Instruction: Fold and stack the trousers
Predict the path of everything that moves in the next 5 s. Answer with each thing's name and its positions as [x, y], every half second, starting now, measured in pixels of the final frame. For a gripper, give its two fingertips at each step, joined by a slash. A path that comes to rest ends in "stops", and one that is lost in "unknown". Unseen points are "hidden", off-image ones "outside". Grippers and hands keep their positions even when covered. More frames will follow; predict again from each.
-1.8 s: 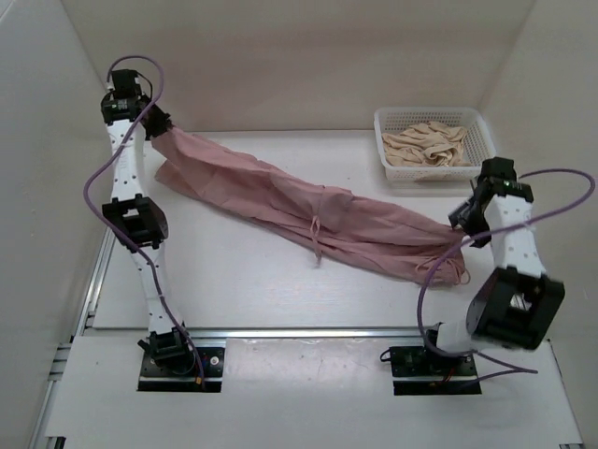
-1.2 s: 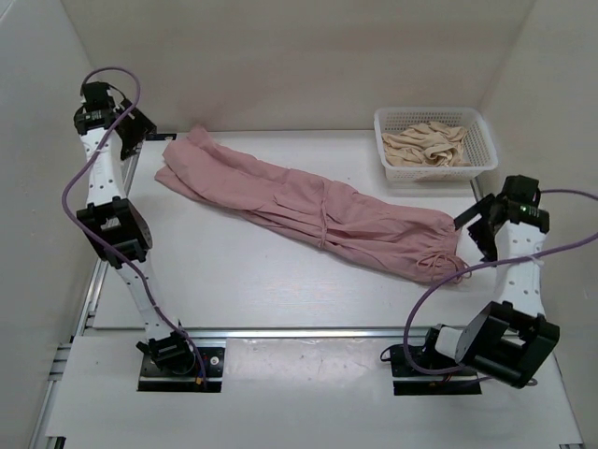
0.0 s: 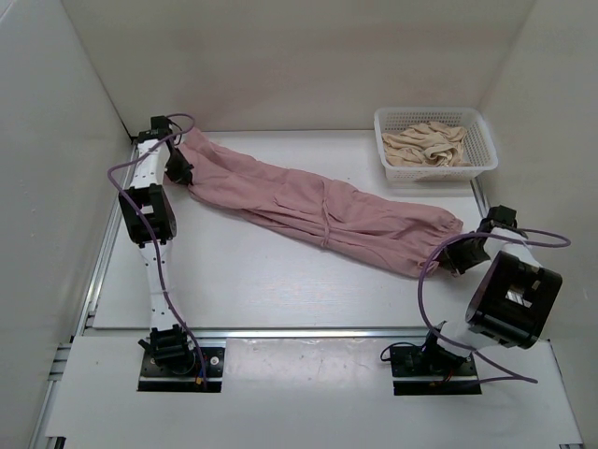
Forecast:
pink trousers: [314, 210] [311, 170] [302, 231] [302, 234] [302, 234] [302, 234] [311, 234] [332, 238] [349, 242] stops
robot's left gripper: [191, 185]/[191, 185] [169, 138]/[169, 138] [142, 216]/[161, 198] [123, 201]/[136, 187] [134, 232]/[151, 213] [143, 229]/[151, 219] [153, 196]/[153, 196] [274, 197]/[289, 198] [311, 212]/[314, 213] [314, 213]/[343, 219] [319, 215]/[335, 217]
robot's right gripper: [436, 262]/[437, 262] [471, 186]/[472, 187] [459, 242]/[471, 274] [431, 192]/[449, 212] [427, 206]/[449, 226] [427, 211]/[449, 231] [427, 210]/[449, 230] [427, 217]/[449, 237] [428, 222]/[451, 243] stops

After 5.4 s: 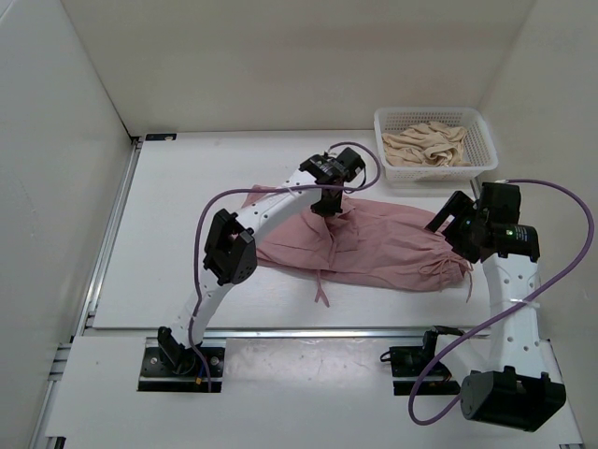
pink trousers: [349, 240] [349, 239] [349, 240] [349, 240] [349, 240] [349, 240] [349, 242] [346, 246] [340, 248] [340, 248] [330, 245]
robot's left gripper: [324, 215]/[324, 215] [343, 192]/[355, 192] [316, 217]/[345, 218] [327, 226]/[351, 228] [330, 235]/[341, 236] [337, 242]/[358, 245] [341, 237]/[341, 237] [321, 239]/[351, 248] [251, 209]/[280, 206] [225, 250]/[252, 243] [224, 233]/[225, 232]
robot's right gripper: [428, 227]/[453, 247] [427, 227]/[453, 247] [424, 234]/[449, 254] [424, 233]/[450, 254] [424, 234]/[450, 254] [426, 238]/[453, 258] stops

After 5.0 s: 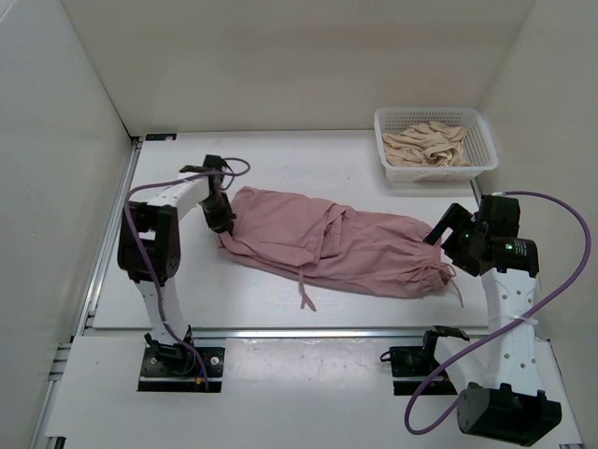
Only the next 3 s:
pink trousers: [331, 245] [264, 230] [278, 238] [292, 241] [292, 243] [288, 251] [288, 251]
robot's left gripper: [229, 236]/[230, 236] [189, 167]/[190, 167] [296, 206]/[299, 206] [282, 228]/[302, 229] [229, 239]/[229, 239] [225, 274]/[225, 274] [195, 198]/[227, 184]
robot's right gripper: [426, 239]/[453, 260] [424, 239]/[451, 259] [424, 238]/[450, 259] [424, 239]/[443, 253] [361, 249]/[361, 249] [340, 270]/[340, 270] [371, 197]/[407, 203]

